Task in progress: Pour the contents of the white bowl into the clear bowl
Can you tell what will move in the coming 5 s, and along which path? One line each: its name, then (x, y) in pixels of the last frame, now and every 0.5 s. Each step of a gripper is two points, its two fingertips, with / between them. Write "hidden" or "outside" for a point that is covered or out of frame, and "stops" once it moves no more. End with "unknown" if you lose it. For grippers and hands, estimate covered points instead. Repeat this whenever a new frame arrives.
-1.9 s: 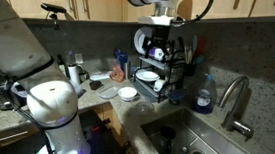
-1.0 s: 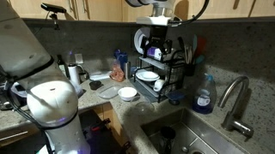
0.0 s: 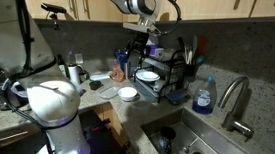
gripper: (140, 64)/(128, 59) (138, 63)/(126, 59) (136, 64)/(124, 59) (129, 65)/(118, 60) (124, 67)/(114, 63) (122, 68)/(112, 65) (120, 71)/(111, 67) (120, 77)/(113, 72) (122, 83)/(117, 78) (124, 86)/(119, 81) (124, 90)/(119, 86)

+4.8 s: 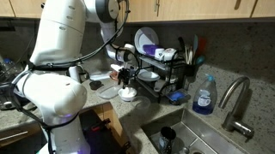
gripper: (124, 89)/(119, 84) (125, 91)/(120, 87) (127, 92)/(122, 89) (127, 91)/(124, 89) (126, 89)/(123, 88) (124, 91)/(122, 90) (123, 91)/(122, 91) (122, 93)/(119, 92) (124, 93)/(121, 92) (126, 92)/(122, 91) (124, 93)/(123, 92)

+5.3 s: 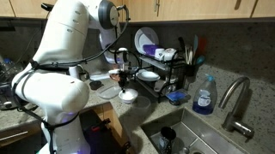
white bowl: (128, 96) (128, 95) (128, 95) (128, 95) (128, 95) (128, 95) (128, 95) (129, 95) (130, 95) (131, 91) (133, 85)
white rice grains: (128, 97) (128, 96) (128, 96) (128, 96) (128, 96) (128, 96) (128, 96) (129, 96) (130, 96) (131, 92) (133, 87)
gripper: (124, 92)/(123, 92) (125, 88)/(125, 88) (127, 81)/(127, 81) (124, 82)/(124, 82) (125, 87)/(121, 86) (125, 91)/(121, 90) (126, 92)/(123, 92) (125, 94)/(124, 93) (125, 94)/(124, 94) (127, 90)/(126, 90) (128, 84)/(128, 84)

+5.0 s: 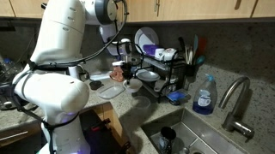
gripper: (128, 84)/(128, 84) (127, 83)/(126, 83) (126, 82)/(126, 81) (126, 81)/(126, 81) (127, 79)/(126, 78) (126, 78)/(126, 78) (126, 80)/(125, 79) (127, 80)/(127, 79) (129, 80)/(128, 79) (130, 80)/(130, 79) (132, 80)/(132, 79)

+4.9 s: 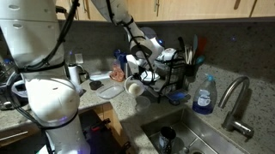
white rice grains: (134, 89) (135, 92) (136, 93) (136, 93) (136, 93) (137, 94) (137, 97) (138, 100) (139, 104) (139, 108) (139, 108)
gripper: (132, 80)/(132, 79) (133, 82)/(133, 81) (134, 82)/(134, 81) (134, 81)/(134, 80) (136, 80)/(135, 79) (136, 80)/(136, 79) (136, 82)/(135, 81) (137, 82)/(137, 81) (136, 79)/(136, 77) (136, 76)/(136, 75) (136, 76)/(136, 75)

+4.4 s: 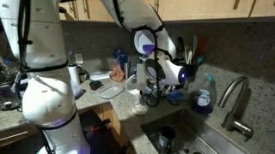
white bowl: (135, 85) (135, 84) (136, 84) (135, 82) (132, 78) (129, 78) (126, 79) (124, 81) (126, 82) (127, 84) (129, 85)
gripper: (136, 77)/(136, 75) (136, 76)/(136, 75) (137, 76)/(137, 75) (137, 75)/(137, 74) (132, 70)/(132, 69) (129, 70)/(128, 69) (124, 72)/(123, 71) (119, 75)/(119, 74) (121, 78)/(120, 78) (123, 80)/(122, 80) (123, 81)/(122, 80)

